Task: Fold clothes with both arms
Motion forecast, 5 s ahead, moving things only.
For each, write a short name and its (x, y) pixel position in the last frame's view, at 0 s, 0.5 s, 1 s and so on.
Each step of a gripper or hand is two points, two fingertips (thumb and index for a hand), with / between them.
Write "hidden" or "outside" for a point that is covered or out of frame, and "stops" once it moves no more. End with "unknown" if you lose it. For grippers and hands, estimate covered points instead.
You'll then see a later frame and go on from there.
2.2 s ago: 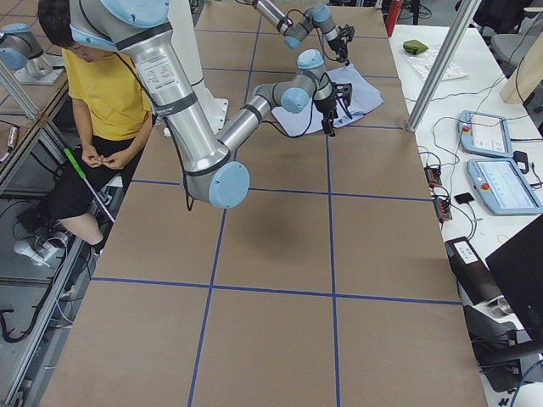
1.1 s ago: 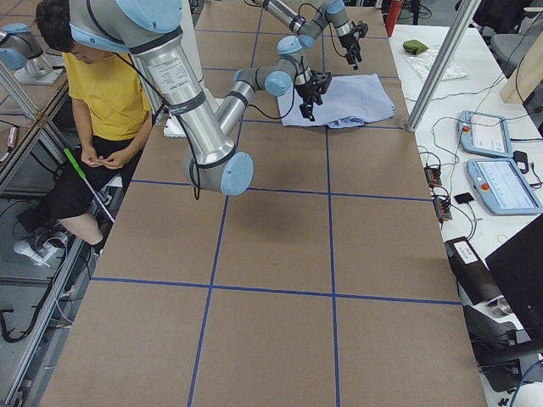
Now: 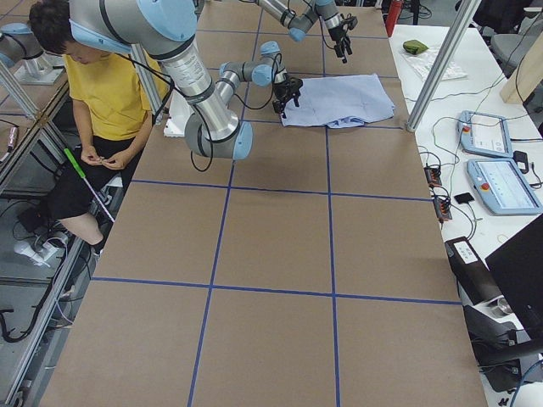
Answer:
robot's left gripper: (350, 56)/(345, 64) (350, 56)/(345, 64) (350, 56)/(345, 64) (349, 56)/(345, 64) (350, 56)/(345, 64) (347, 55)/(342, 63) (320, 57)/(315, 62) (296, 72)/(295, 76) (289, 80)/(289, 84) (285, 84)/(284, 87) (282, 86)/(281, 89)

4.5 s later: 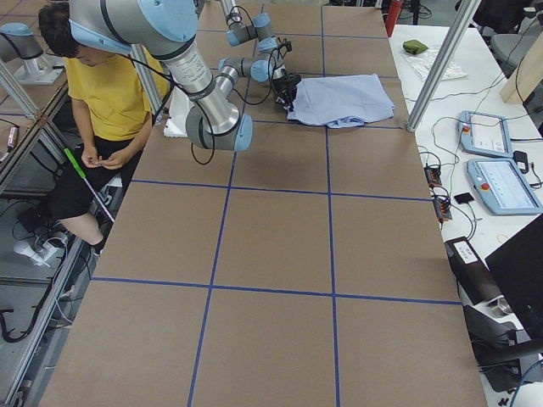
light blue shirt: (339, 101) (336, 101) (334, 102) (328, 103) (308, 109) (289, 114) (287, 116) (290, 116) (292, 117) (295, 117) (297, 117)
robot's left gripper: (284, 84)/(284, 87) (282, 86)/(281, 89) (281, 87)/(281, 87) (273, 82)/(273, 82) (253, 85)/(253, 85) (238, 72)/(238, 72) (235, 63)/(235, 63) (250, 61)/(250, 61) (277, 68)/(277, 68) (299, 71)/(299, 72) (309, 84)/(309, 84)
robot's right gripper: (292, 111)/(292, 111) (293, 111)/(292, 112) (293, 111)/(292, 112) (285, 115)/(284, 116) (258, 109)/(257, 110) (240, 102)/(239, 103) (250, 96)/(250, 96) (273, 93)/(272, 94) (294, 95)/(294, 96) (310, 100)/(309, 101) (318, 108)/(317, 109)

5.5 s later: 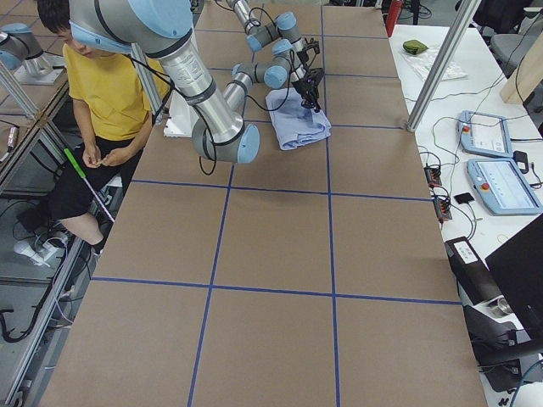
robot's left gripper: (311, 87)/(311, 88) (316, 75)/(314, 81) (316, 71)/(312, 79) (312, 77)/(309, 85) (303, 87)/(302, 96) (314, 90)/(314, 101) (333, 79)/(334, 91) (332, 73)/(331, 83) (330, 63)/(326, 73) stops
robot's right gripper: (319, 110)/(318, 112) (321, 99)/(316, 109) (317, 99)/(312, 111) (332, 101)/(330, 114) (339, 109)/(337, 123) (339, 109)/(337, 123) (338, 110)/(336, 124) (328, 112)/(327, 126) (303, 113)/(299, 128) (289, 121)/(284, 134) (287, 127)/(282, 141)

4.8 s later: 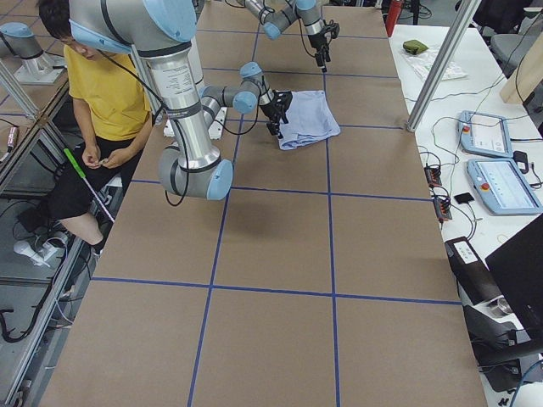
hand on the left: (99, 159)/(98, 165) (101, 159)/(100, 165) (102, 159)/(102, 165) (101, 160)/(101, 165) (101, 160)/(101, 165) (101, 159)/(102, 164) (100, 160)/(100, 166) (100, 159)/(100, 165) (101, 158)/(102, 163) (100, 159)/(101, 164) (87, 157)/(82, 161)
robot's left gripper: (329, 63)/(325, 73) (328, 63)/(324, 73) (327, 64)/(324, 73) (324, 62)/(321, 71) (309, 42)/(303, 51) (311, 8)/(301, 17) outside outside stops
robot's right gripper: (287, 124)/(282, 138) (287, 131)/(282, 145) (287, 122)/(283, 136) (293, 110)/(289, 125) (314, 119)/(315, 135) (325, 165)/(332, 185) (310, 235)/(318, 263) (277, 268)/(279, 300) (271, 271)/(272, 304) stops

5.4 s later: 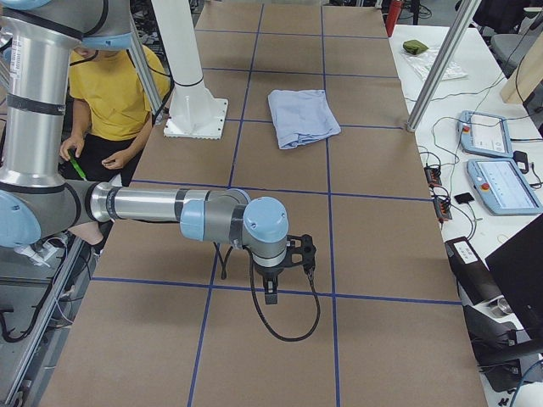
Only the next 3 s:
hand on the left: (78, 155)/(70, 159) (85, 156)/(79, 160) (93, 157)/(88, 161) (97, 155)/(92, 162) (99, 153)/(96, 162) (100, 152)/(99, 160) (101, 152)/(102, 159)
hand on the right: (103, 161)/(106, 167) (103, 163)/(107, 169) (104, 166)/(108, 171) (104, 160)/(103, 163) (103, 153)/(98, 155) (102, 152)/(98, 158) (101, 152)/(97, 162)
robot's right gripper: (270, 265)/(272, 297) (275, 257)/(277, 287) stops

